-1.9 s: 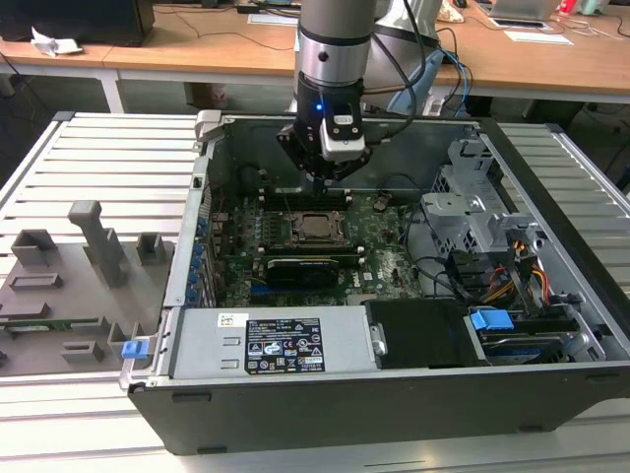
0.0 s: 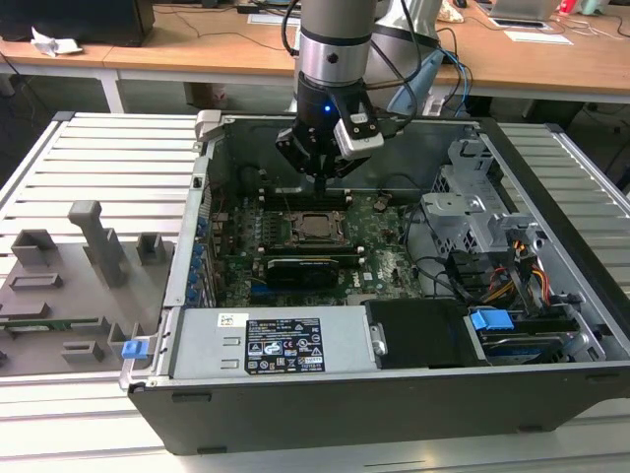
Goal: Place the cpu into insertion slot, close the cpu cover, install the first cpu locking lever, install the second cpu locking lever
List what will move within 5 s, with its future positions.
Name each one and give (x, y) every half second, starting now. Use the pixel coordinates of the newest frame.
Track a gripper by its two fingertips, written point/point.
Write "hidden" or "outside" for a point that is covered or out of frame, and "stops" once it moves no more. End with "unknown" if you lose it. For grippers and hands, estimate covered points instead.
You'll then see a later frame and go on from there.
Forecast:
gripper: (320, 198)/(319, 198) (320, 198)/(319, 198) (320, 198)/(319, 198) (318, 197)/(318, 197) (316, 196)/(315, 196) (313, 196)/(313, 196) (311, 196)/(311, 196) (307, 196)/(307, 196) (304, 196)/(304, 196) (295, 196)/(294, 196) (287, 197)/(287, 197)

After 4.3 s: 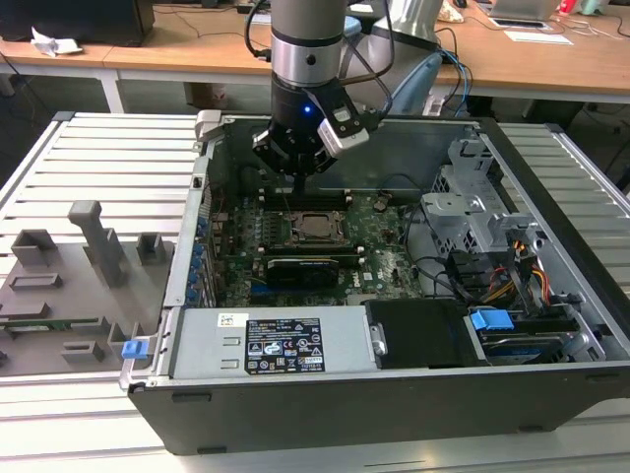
gripper: (300, 196)/(300, 196) (289, 197)/(289, 197) (285, 197)/(284, 197) (280, 196)/(280, 196) (275, 196)/(274, 196) (274, 194)/(273, 194) (274, 192)/(273, 192) (274, 190)/(273, 190) (274, 189)/(274, 189) (280, 190)/(280, 190) (286, 190)/(285, 190)

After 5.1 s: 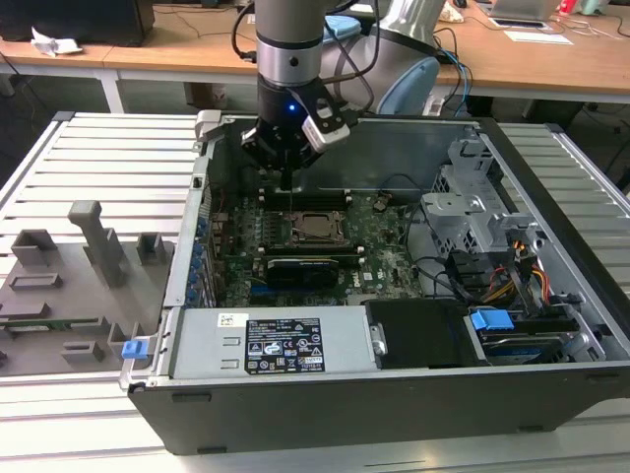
metal CPU locking lever: (291, 199) (299, 201) (307, 202) (311, 203) stops
gripper: (287, 190)/(286, 190) (289, 191)/(289, 191) (290, 192)/(289, 192) (291, 191)/(291, 191) (293, 192)/(293, 192) (298, 195)/(298, 195) (301, 198)/(300, 198) (304, 200)/(304, 200) (306, 201)/(306, 201) (310, 202)/(310, 202) (311, 202)/(311, 202)

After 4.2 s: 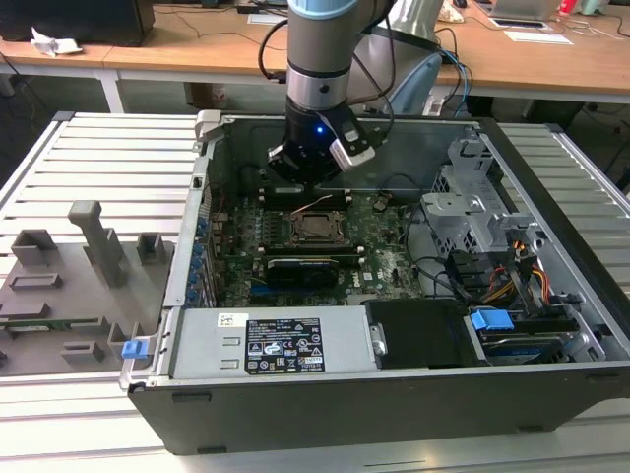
gripper: (308, 201)/(308, 202) (311, 202)/(310, 202) (313, 201)/(312, 201) (316, 202)/(315, 202) (317, 204)/(317, 204) (320, 206)/(320, 206) (322, 206)/(321, 206) (323, 207)/(323, 208) stops

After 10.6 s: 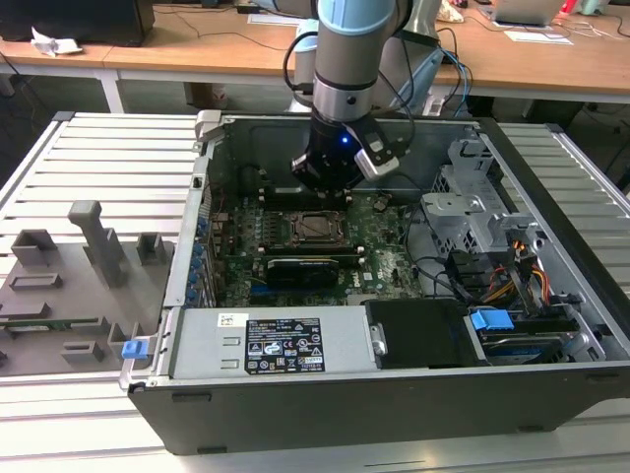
gripper: (328, 209)/(328, 209) (328, 208)/(328, 208) (330, 198)/(329, 198) (330, 198)/(330, 198) (331, 202)/(330, 202) (332, 207)/(331, 207) (332, 212)/(332, 212) (333, 216)/(333, 216) (333, 218)/(333, 218) (333, 219)/(333, 219) (334, 223)/(334, 223)

